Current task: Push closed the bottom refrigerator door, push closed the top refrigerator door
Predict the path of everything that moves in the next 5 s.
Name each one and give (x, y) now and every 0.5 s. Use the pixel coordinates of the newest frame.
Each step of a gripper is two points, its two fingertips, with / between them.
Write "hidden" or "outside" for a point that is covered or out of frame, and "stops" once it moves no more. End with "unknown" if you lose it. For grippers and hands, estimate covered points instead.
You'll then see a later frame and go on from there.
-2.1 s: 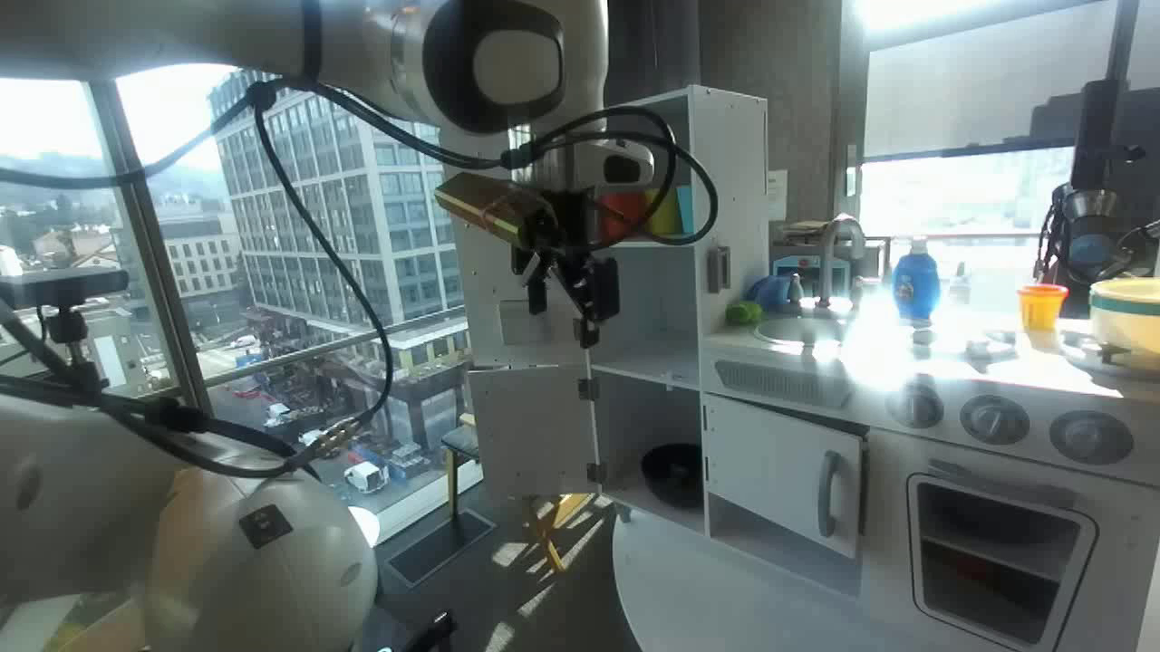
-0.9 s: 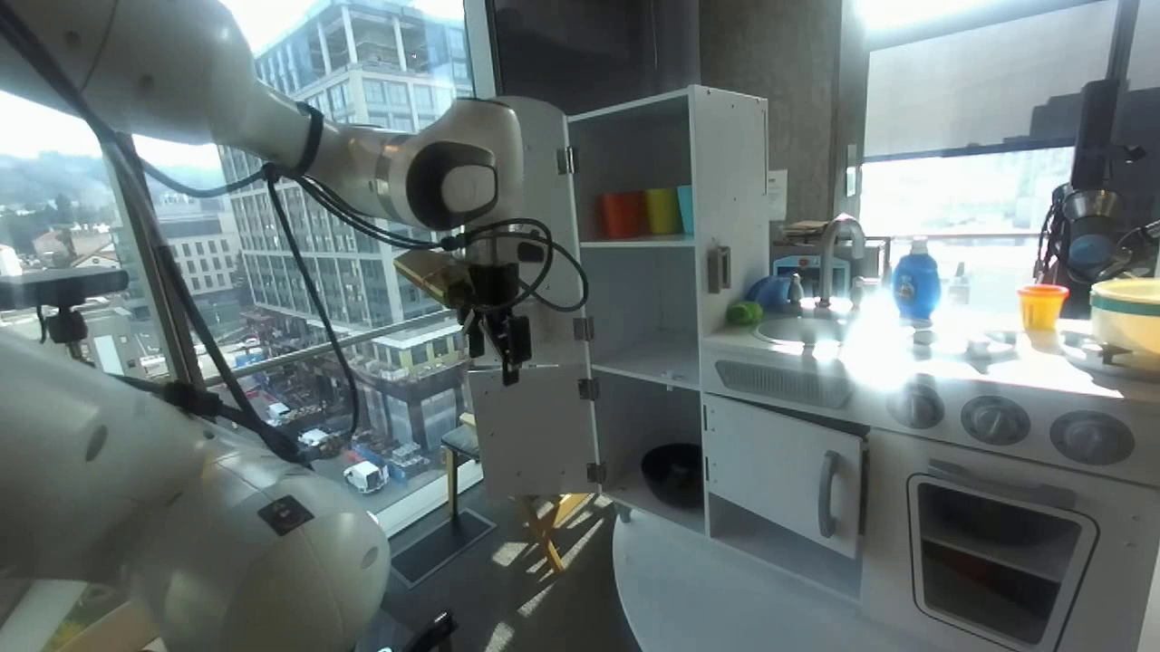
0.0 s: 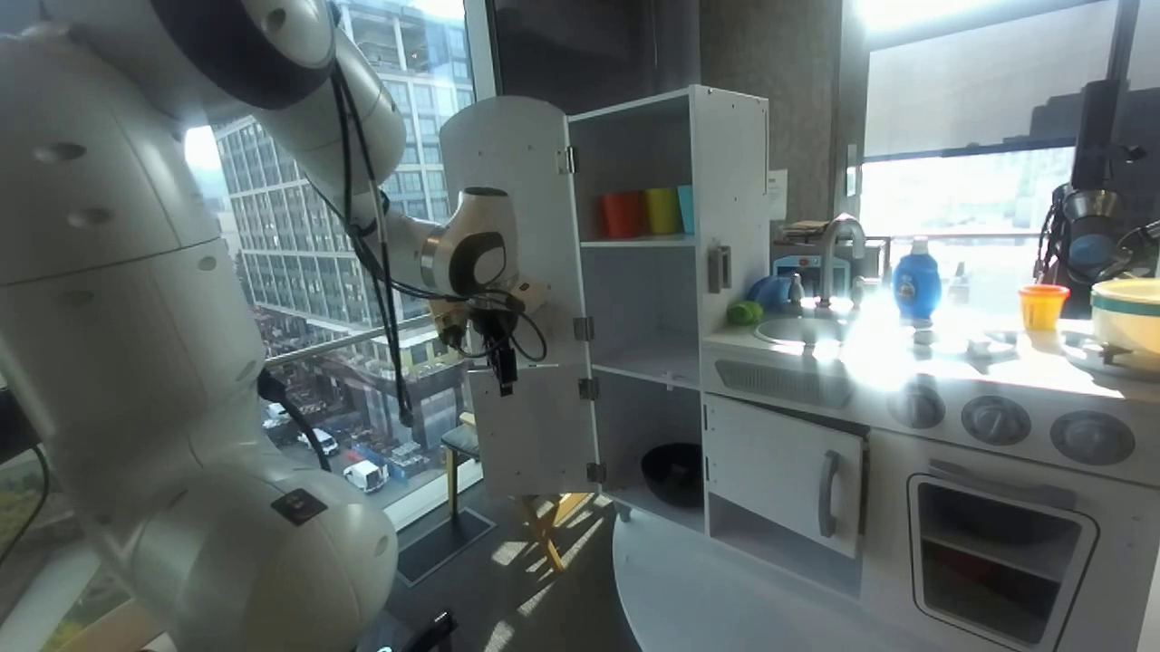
small white refrigerator door: (535, 431) (535, 431) (535, 431) (536, 431) (534, 436) (553, 451) (580, 468) (606, 470) (631, 461) (642, 458) (642, 458)
gripper: (505, 396)/(492, 369) (484, 405)/(472, 378) (483, 394)/(471, 369) (499, 392)/(488, 368) (505, 407)/(492, 387) (523, 416)/(508, 404) (565, 404)/(548, 404) (612, 404)/(596, 403) (603, 421)/(588, 409) (592, 402)/(574, 385) (547, 322)/(527, 307)

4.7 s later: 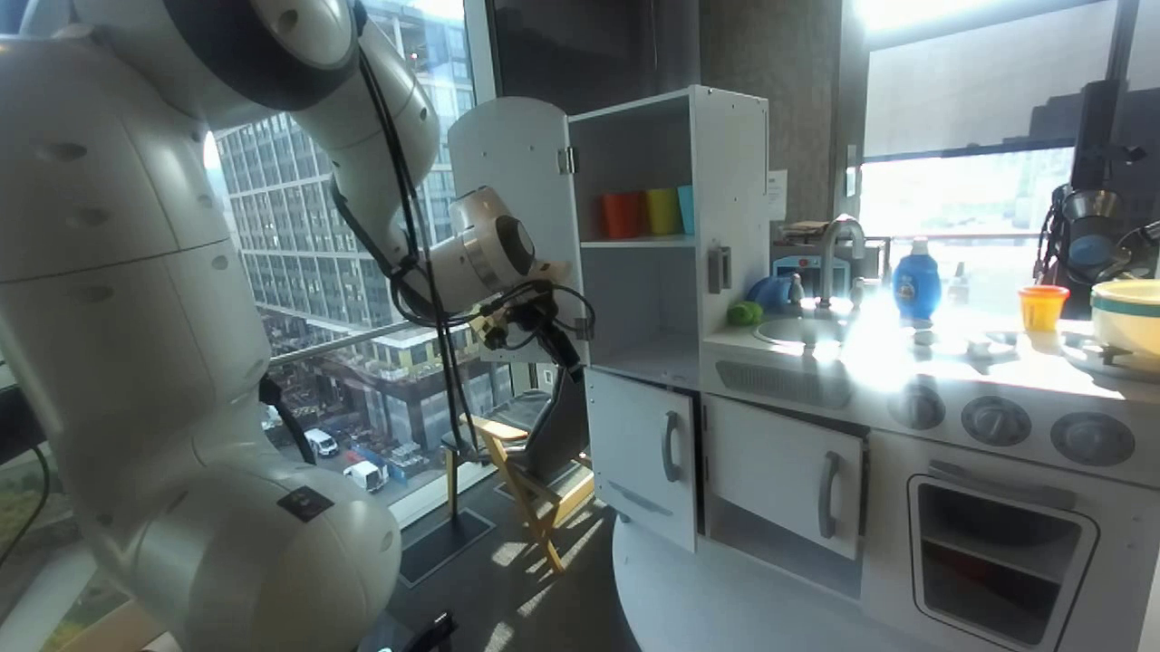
gripper: (578, 379)/(559, 363) (530, 298)/(510, 283) (464, 281)/(441, 270) (459, 268)/(440, 259) (455, 264)/(436, 257) (457, 263)/(437, 257) (466, 256)/(448, 247) (473, 248)/(459, 237) (478, 239)/(465, 229) (478, 254)/(467, 247) (477, 290)/(467, 289)

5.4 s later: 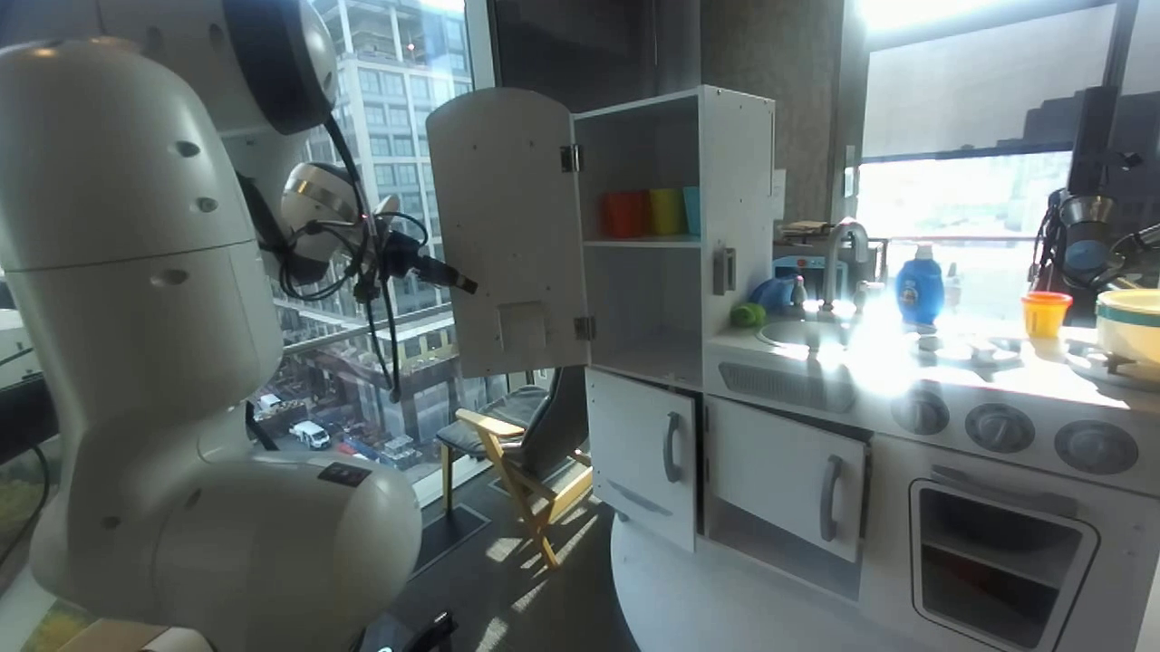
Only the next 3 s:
arched white refrigerator door: (509, 232) (508, 236) (518, 239) (543, 241) (567, 242) (595, 238) (620, 234)
gripper: (475, 288)/(466, 289) (470, 297)/(464, 298) (476, 305)/(474, 302) (504, 281)/(504, 272) (557, 276)/(559, 262) (623, 264)/(621, 245) (664, 259)/(651, 235)

